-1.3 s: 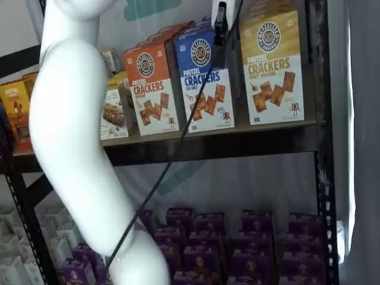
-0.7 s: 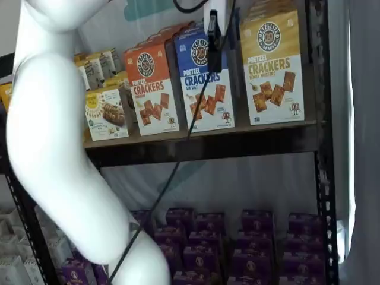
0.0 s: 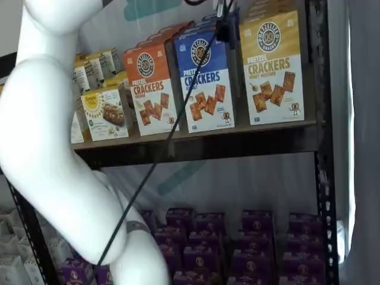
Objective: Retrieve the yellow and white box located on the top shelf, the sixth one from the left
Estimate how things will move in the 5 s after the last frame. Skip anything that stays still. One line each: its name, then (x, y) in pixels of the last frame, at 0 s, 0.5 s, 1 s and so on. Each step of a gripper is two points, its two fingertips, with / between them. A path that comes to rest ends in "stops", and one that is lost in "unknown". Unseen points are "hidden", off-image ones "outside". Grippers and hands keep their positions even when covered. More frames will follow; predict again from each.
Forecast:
robot gripper: (223, 40)/(227, 48) (243, 31)/(246, 39) (253, 34)/(255, 41) (256, 39)/(258, 46) (255, 46)/(257, 50) stops

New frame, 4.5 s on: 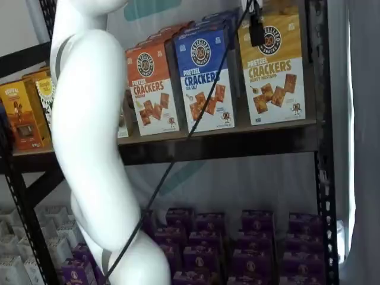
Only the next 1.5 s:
yellow and white pretzel crackers box: (274, 70) (272, 70) (259, 79) (245, 88)
robot gripper: (258, 45)/(259, 48) (256, 45)/(257, 48) (241, 53)/(243, 55) (227, 60)/(230, 62)

